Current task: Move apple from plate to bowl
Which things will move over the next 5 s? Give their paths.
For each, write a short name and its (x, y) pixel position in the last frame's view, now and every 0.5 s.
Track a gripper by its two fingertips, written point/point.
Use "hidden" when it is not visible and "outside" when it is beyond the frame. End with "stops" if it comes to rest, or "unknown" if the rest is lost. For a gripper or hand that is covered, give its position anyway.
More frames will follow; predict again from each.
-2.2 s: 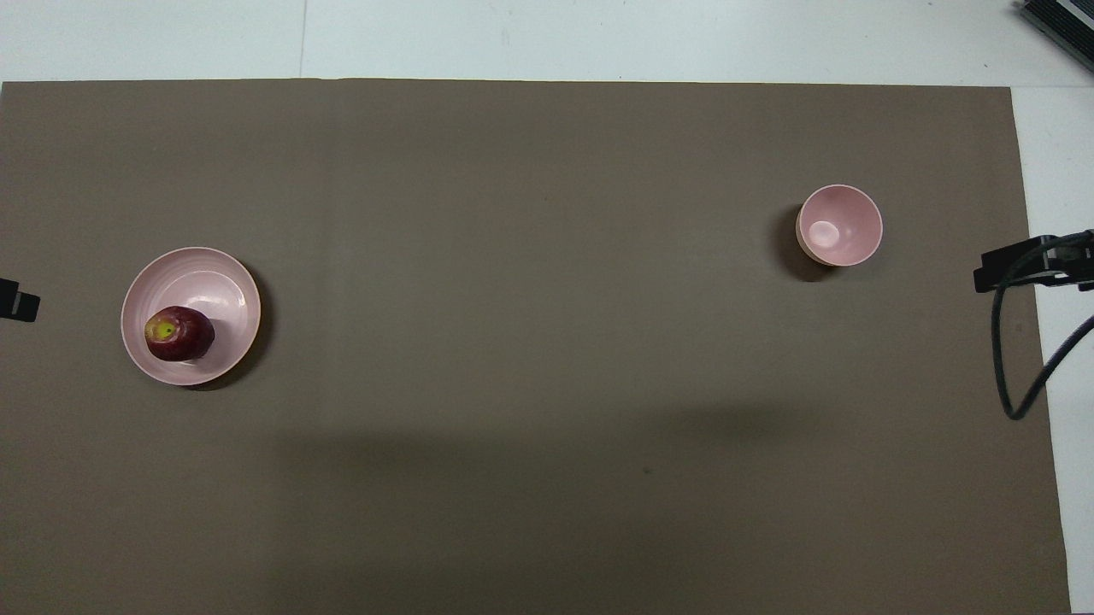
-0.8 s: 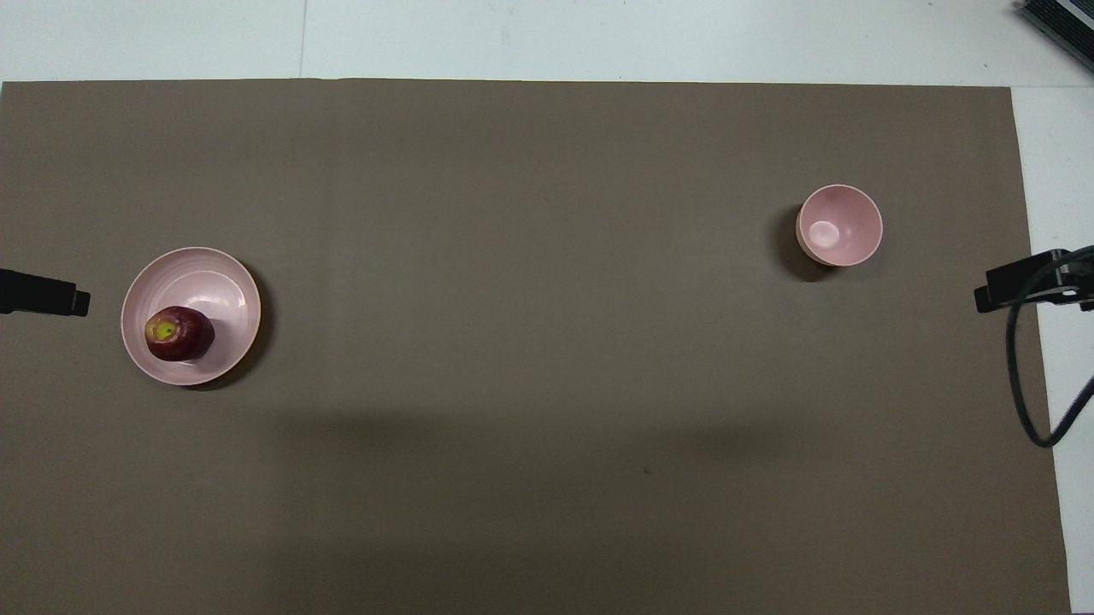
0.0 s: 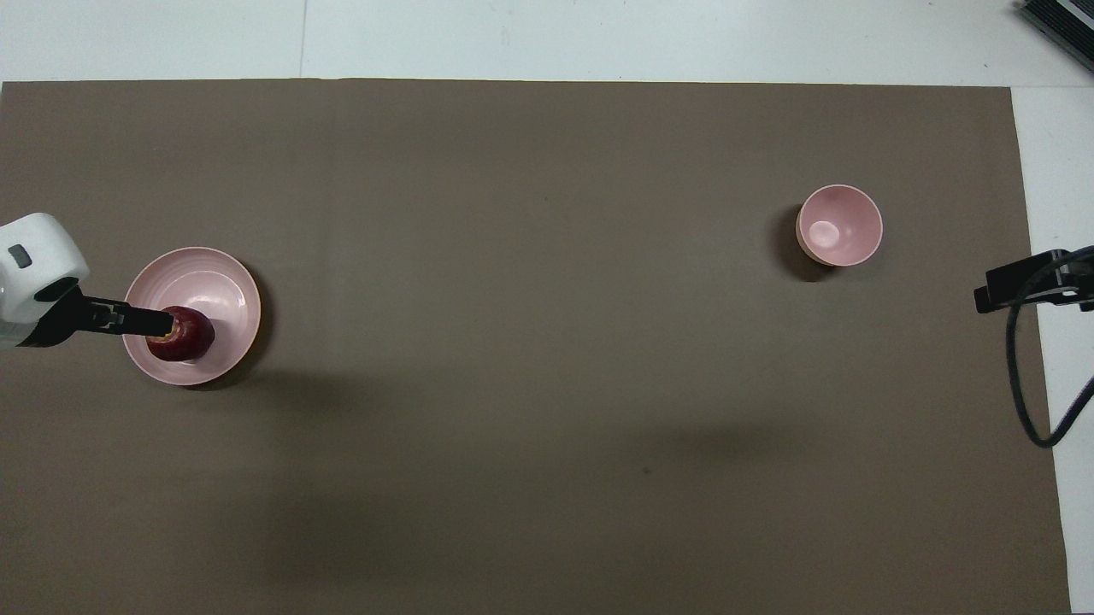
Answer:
dark red apple: (180, 333) (180, 333) (180, 333) (178, 332) (179, 325) (208, 310) (315, 292) (425, 282) (495, 283) (512, 283) (514, 279)
robot's left gripper: (160, 321)/(87, 310) (188, 314)/(122, 305) (196, 331)/(135, 324) (198, 328)/(142, 321) (197, 323)/(147, 315) (228, 302)/(179, 298) (339, 283)/(300, 289) (445, 258)/(412, 273) (512, 265)/(479, 283) (523, 261)/(490, 279) (527, 260)/(494, 279)
robot's right gripper: (1081, 300)/(985, 301) (1089, 301)/(991, 301) (1079, 309)/(982, 299) (993, 345)/(913, 299) (890, 364)/(828, 298) (773, 352)/(731, 277) (678, 334)/(654, 255) (602, 307)/(592, 226) (555, 303)/(548, 226) (530, 310)/(524, 232) (519, 315)/(512, 237)

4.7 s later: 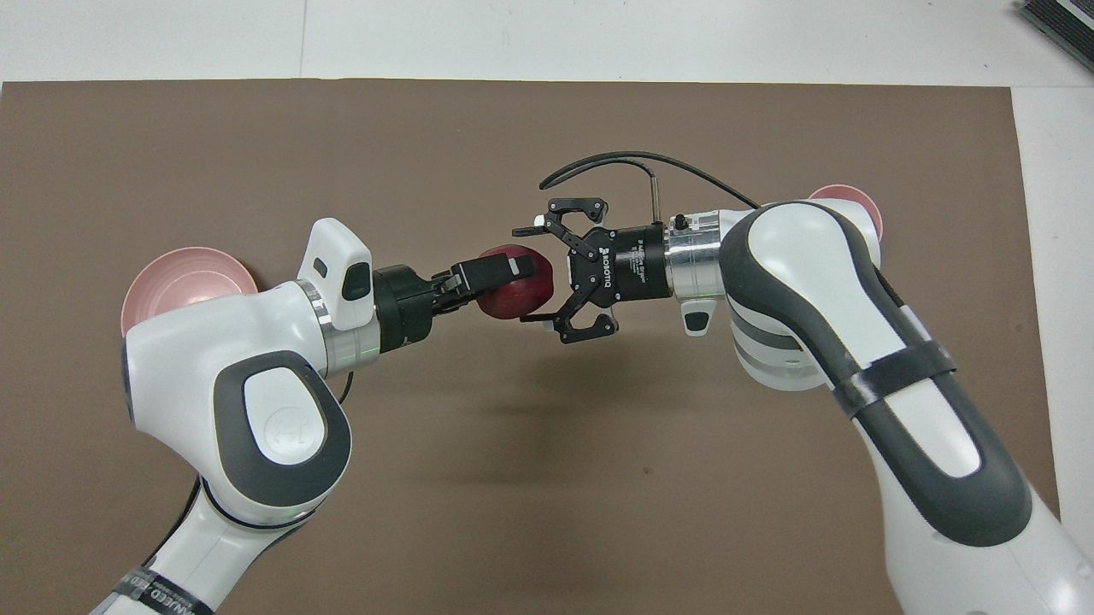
dark red apple: (515, 282) (513, 277) (511, 275) (512, 274) (533, 267) (589, 248) (672, 228) (738, 216) (799, 188) (832, 189) (839, 213)
robot's left gripper: (527, 261)/(493, 279) (525, 255)/(491, 275) (531, 259)/(493, 280) (528, 255)/(486, 279) (459, 267)/(412, 280) (347, 298)/(285, 292) (216, 271)/(134, 257) (114, 297)/(13, 282) (98, 307)/outside (97, 310)/outside (86, 309)/outside
robot's right gripper: (520, 314)/(514, 237) (514, 308)/(508, 246) (514, 305)/(509, 244) (512, 302)/(507, 240) (536, 299)/(525, 239) (605, 269)/(588, 212) (691, 240)/(664, 193) (762, 212)/(723, 185) (832, 160)/(781, 156) (863, 165)/(812, 172) (870, 190)/(820, 197)

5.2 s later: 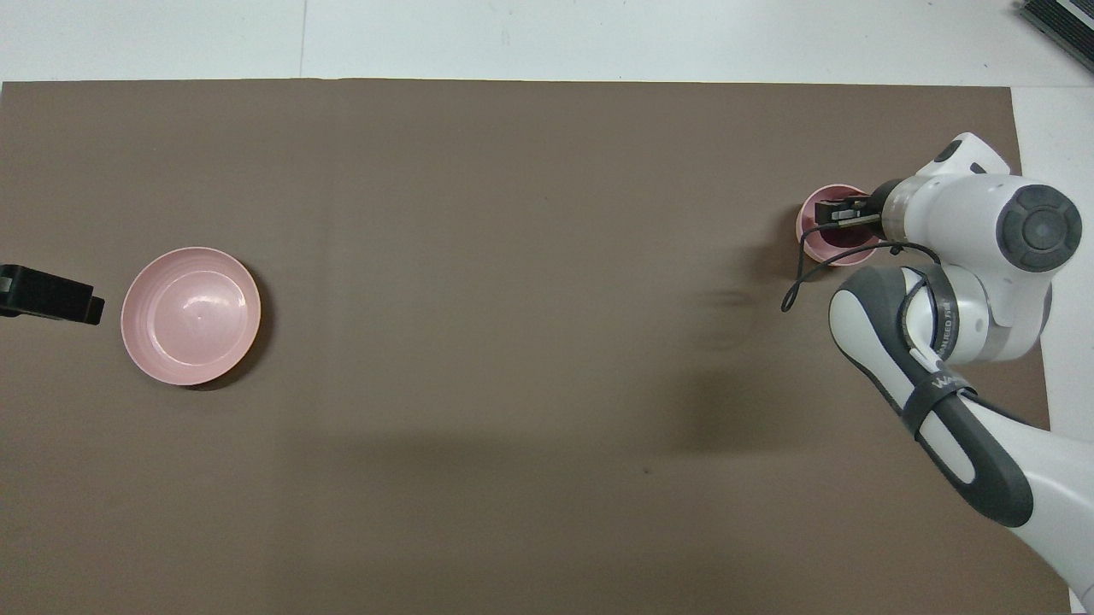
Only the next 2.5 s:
robot's right gripper: (875, 200)/(825, 206) (873, 214)/(820, 220) (917, 207)/(847, 215) (989, 238)/(907, 244) (1048, 296)/(955, 300) (1072, 311)/(975, 315)

